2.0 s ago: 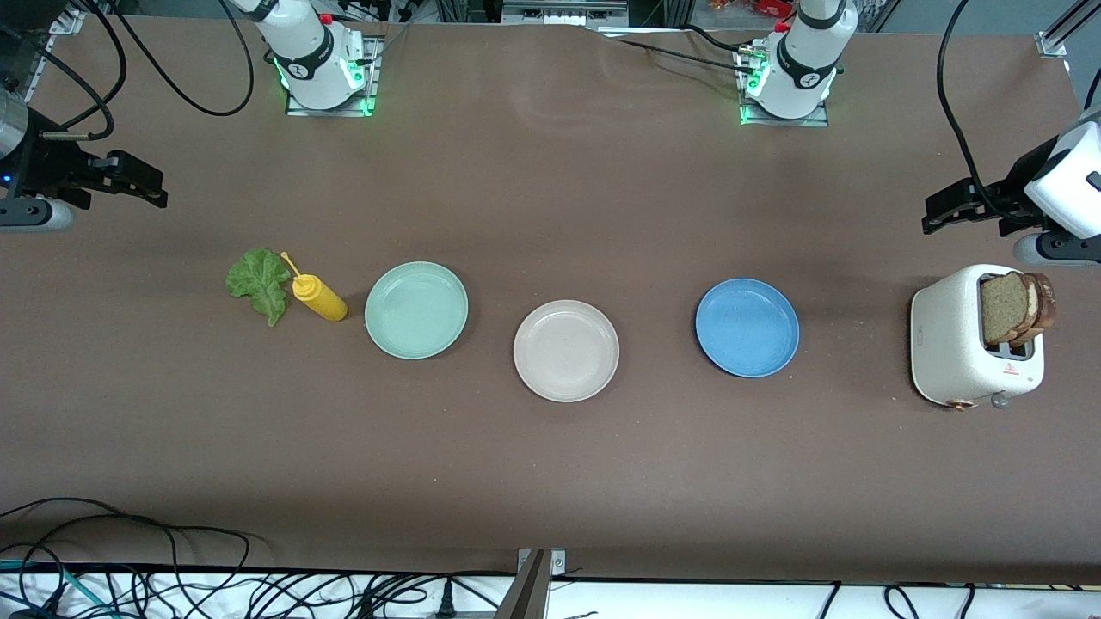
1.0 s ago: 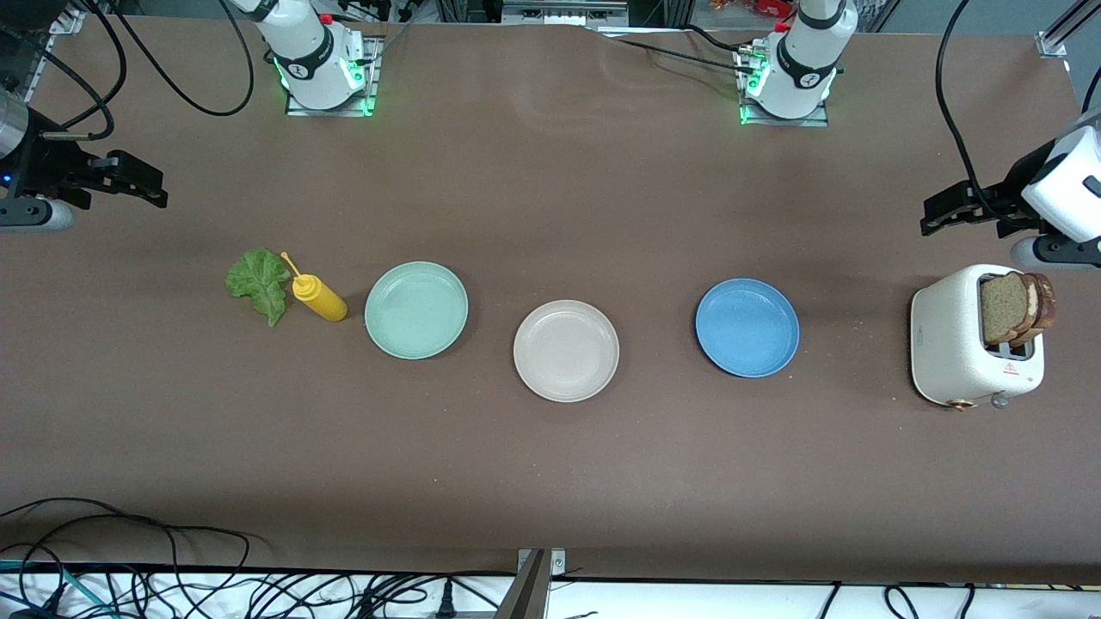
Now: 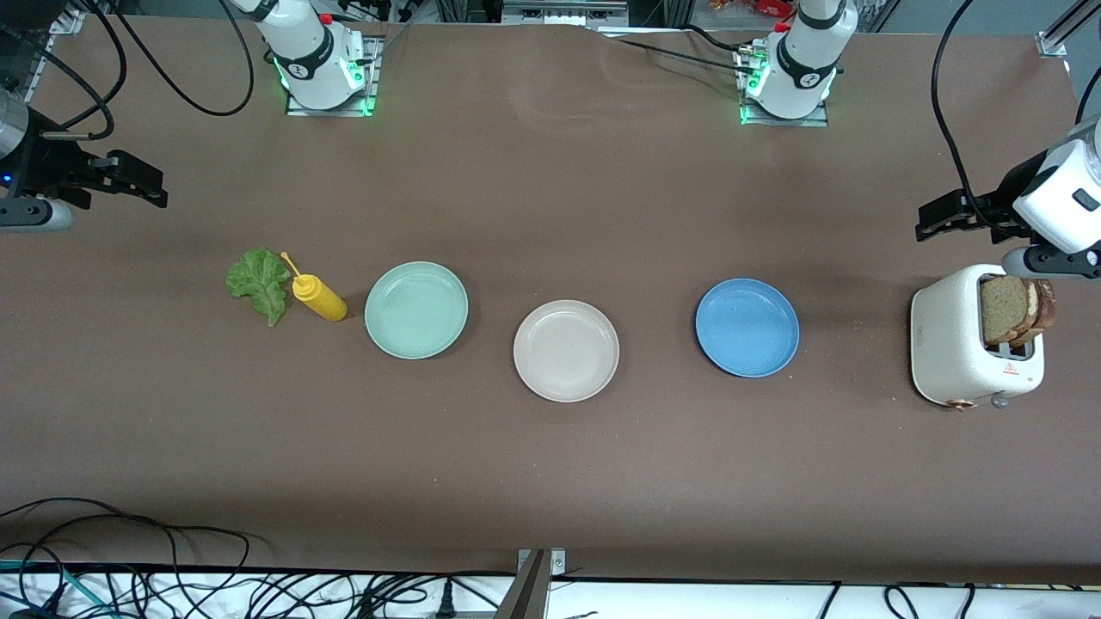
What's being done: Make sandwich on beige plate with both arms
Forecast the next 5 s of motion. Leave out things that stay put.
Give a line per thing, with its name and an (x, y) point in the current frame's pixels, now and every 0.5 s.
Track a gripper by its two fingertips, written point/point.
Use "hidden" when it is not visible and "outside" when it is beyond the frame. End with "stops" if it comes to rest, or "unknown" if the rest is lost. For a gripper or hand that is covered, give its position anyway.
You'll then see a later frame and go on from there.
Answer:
robot's left gripper: (920, 233)/(990, 235) (921, 233)/(990, 235) (921, 233)/(990, 235) (919, 233)/(988, 235) (919, 233)/(988, 235) (916, 237)/(984, 239) (930, 252)/(999, 255) (978, 277)/(1044, 286) (991, 300)/(1050, 317) (988, 300)/(1044, 315) (981, 300)/(1035, 314)

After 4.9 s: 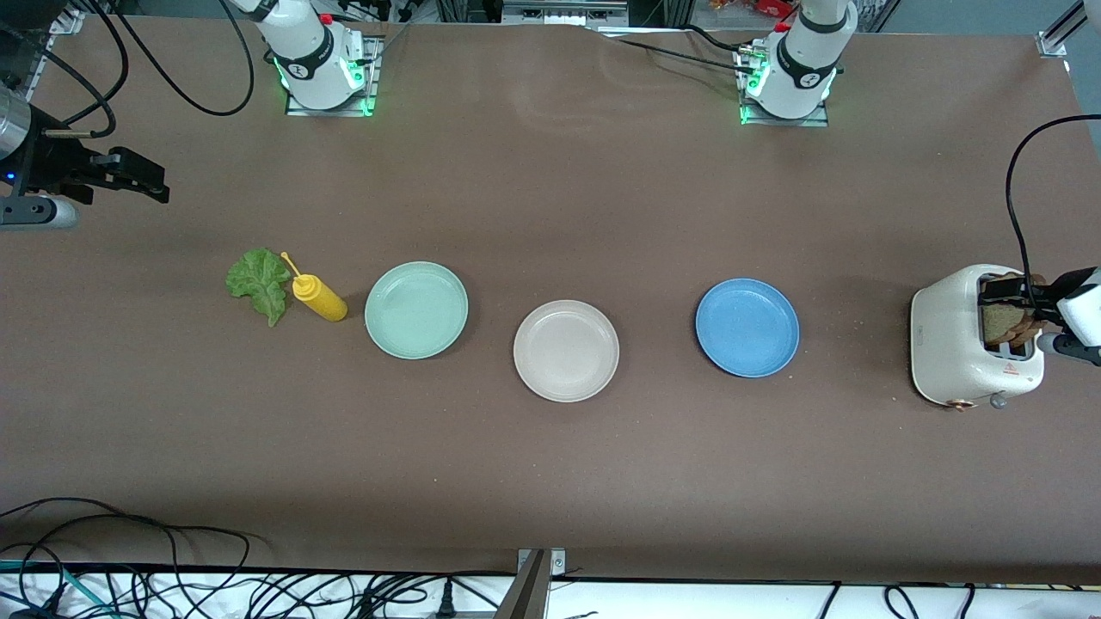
light brown bread slice: (1001, 309) (1001, 309) (1001, 309) (1001, 309) (1001, 309) (998, 306) (976, 310) (954, 314) (894, 314) (753, 305) (668, 293)
robot's left gripper: (982, 300)/(1036, 314) (974, 301)/(1027, 316) (956, 307)/(1008, 322) (964, 302)/(1016, 316) (974, 297)/(1012, 306) (995, 296)/(1002, 298) (1017, 304)/(1024, 306) (1031, 300)/(1037, 303) (913, 300)/(917, 303) (765, 294)/(769, 296) (681, 287)/(685, 287)

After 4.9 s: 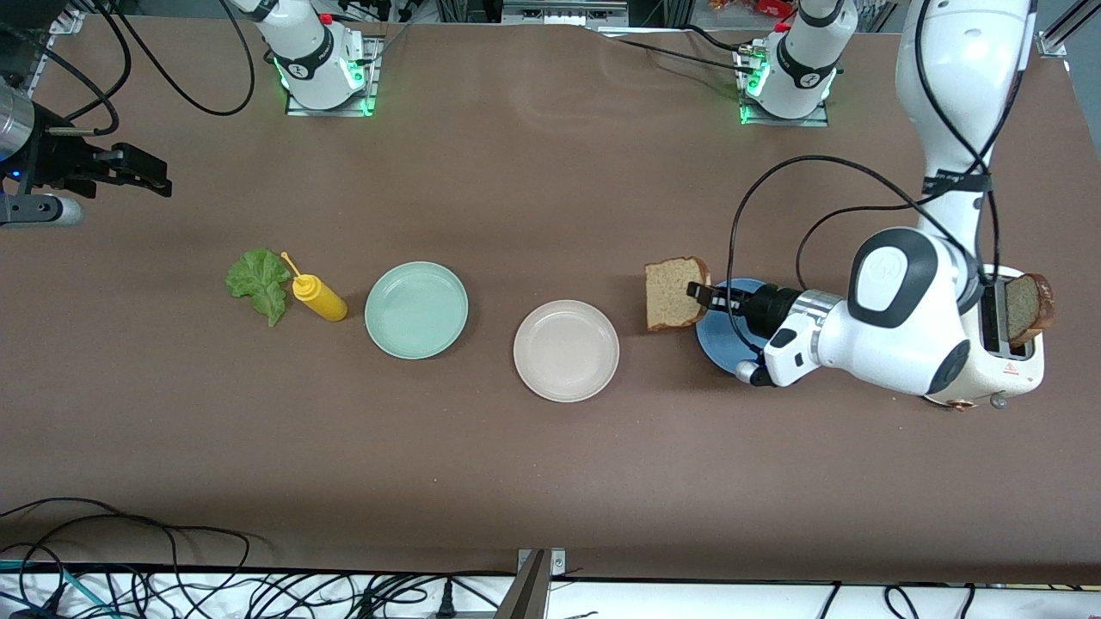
light brown bread slice: (676, 294) (633, 301) (596, 316) (561, 330) (565, 336) (569, 342) stops
green lettuce leaf: (260, 284) (260, 284) (260, 284) (260, 284) (260, 284) (260, 284) (260, 284) (261, 284) (252, 282) (222, 277) (212, 275)
robot's left gripper: (688, 286)/(692, 287) (628, 295)/(632, 296) (592, 309)/(595, 310) (569, 321)/(573, 321) (571, 327)/(576, 328) (568, 333)/(595, 337) (609, 342)/(647, 353) (674, 330)/(717, 342) (752, 324)/(801, 336) (823, 323)/(879, 334) (887, 305)/(949, 312)
robot's right gripper: (96, 191)/(166, 190) (97, 192)/(167, 190) (113, 206)/(178, 207) (148, 234)/(207, 235) (183, 256)/(234, 258) (206, 262)/(252, 265) (217, 271)/(261, 274) (230, 271)/(270, 274) (252, 274)/(262, 274) (235, 272)/(240, 273) (183, 269)/(188, 269)

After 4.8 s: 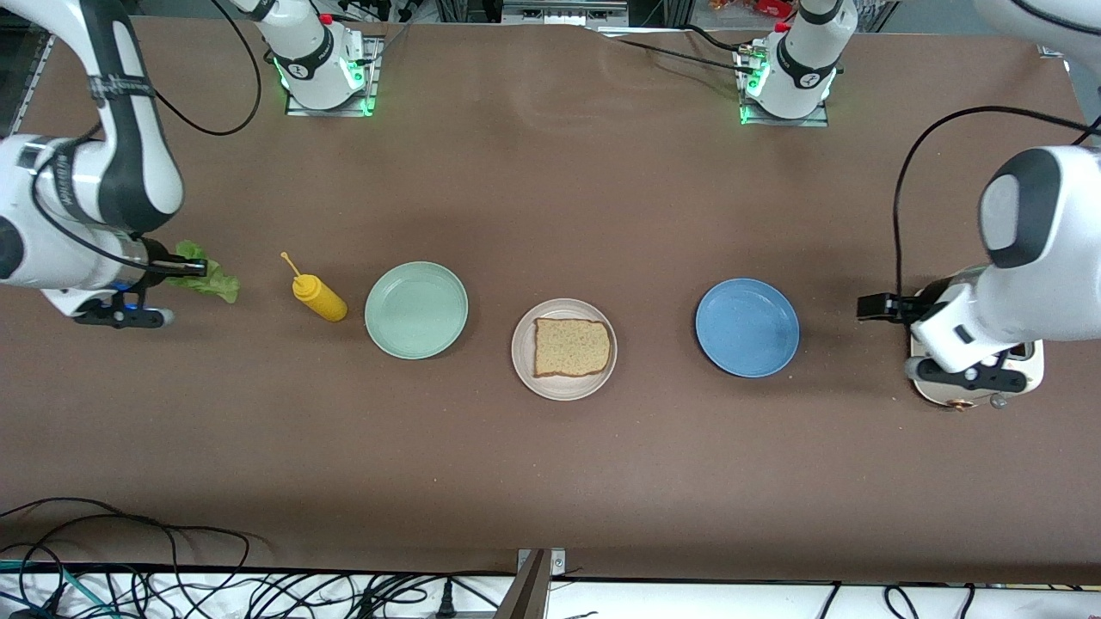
green lettuce leaf: (203, 273) (229, 279) (360, 293) (469, 314) (531, 338) (548, 358) (574, 367) (585, 368) stops
robot's left gripper: (862, 313)/(921, 321) (907, 282)/(973, 288) (944, 239)/(1014, 244) (937, 196)/(1005, 203) (909, 193)/(976, 203) (909, 192)/(976, 202) (906, 191)/(974, 202) (900, 196)/(967, 207) (904, 197)/(970, 208) (928, 200)/(997, 207) (944, 204)/(1013, 208)
robot's right gripper: (192, 269)/(197, 269) (223, 274)/(228, 274) (352, 279)/(357, 281) (465, 305)/(468, 309) (532, 325)/(534, 329) (558, 342)/(560, 352) (556, 328)/(565, 368) (513, 318)/(529, 363) (410, 306)/(448, 339) (286, 298)/(339, 312) (187, 284)/(241, 279)

